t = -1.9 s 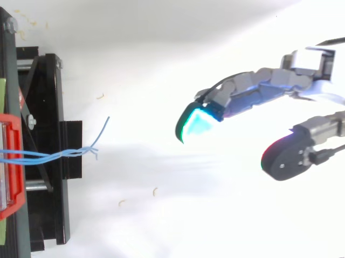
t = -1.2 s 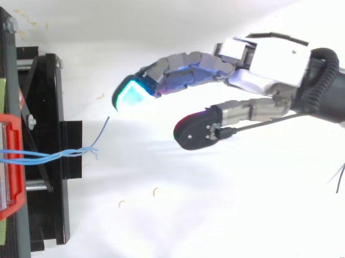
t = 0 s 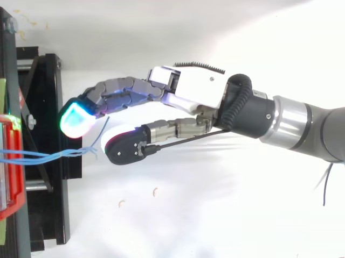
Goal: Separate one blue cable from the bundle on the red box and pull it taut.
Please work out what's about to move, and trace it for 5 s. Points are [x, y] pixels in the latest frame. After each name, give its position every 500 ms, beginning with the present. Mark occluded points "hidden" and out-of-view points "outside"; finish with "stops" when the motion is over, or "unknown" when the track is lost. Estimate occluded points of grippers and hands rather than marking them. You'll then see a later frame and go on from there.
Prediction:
long blue cable: [64, 151] [62, 154] [61, 154] [66, 154] [71, 153] [75, 151] [75, 147] [75, 143] [76, 137] [71, 138] [75, 141]
twisted blue cable bundle: [50, 158] [50, 159] [50, 159] [51, 159] [53, 159] [55, 157] [58, 153] [60, 150] [59, 144] [56, 148] [58, 152]
robot's hand: [110, 136] [110, 150] [94, 155] [93, 164] [96, 169] [106, 173] [99, 170] [98, 169] [117, 149] [105, 147] [118, 153]

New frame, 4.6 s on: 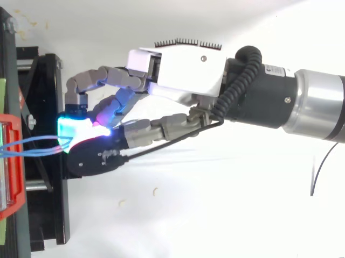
long blue cable: [70, 138] [76, 142] [82, 144] [85, 150] [87, 159] [89, 166] [87, 172] [89, 177] stops
twisted blue cable bundle: [55, 150] [58, 153] [61, 155] [63, 159] [65, 164] [64, 171] [63, 182] [64, 189] [64, 189] [64, 191] [63, 198]
robot's hand: [105, 149] [120, 153] [126, 154] [129, 158] [134, 169] [142, 174] [143, 181] [144, 184] stops

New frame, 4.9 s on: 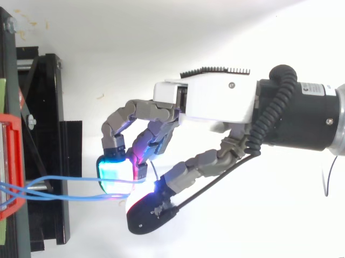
long blue cable: [88, 180] [88, 178] [89, 177] [89, 176] [91, 178] [94, 180] [94, 179] [97, 175] [98, 173] [98, 171] [97, 170]
twisted blue cable bundle: [64, 197] [63, 199] [59, 197] [55, 194] [53, 193] [52, 192] [52, 192] stops
robot's hand: [146, 185] [143, 183] [146, 182] [141, 177] [142, 176] [144, 177] [144, 181] [145, 180] [154, 183] [163, 176] [155, 179]

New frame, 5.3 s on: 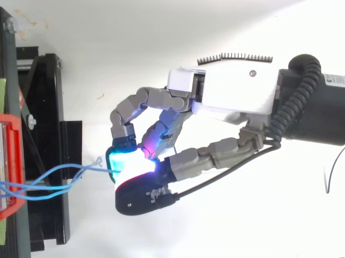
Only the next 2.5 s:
long blue cable: [97, 170] [101, 170] [104, 170] [107, 170] stops
robot's hand: [155, 179] [154, 179] [157, 180] [164, 177] stops

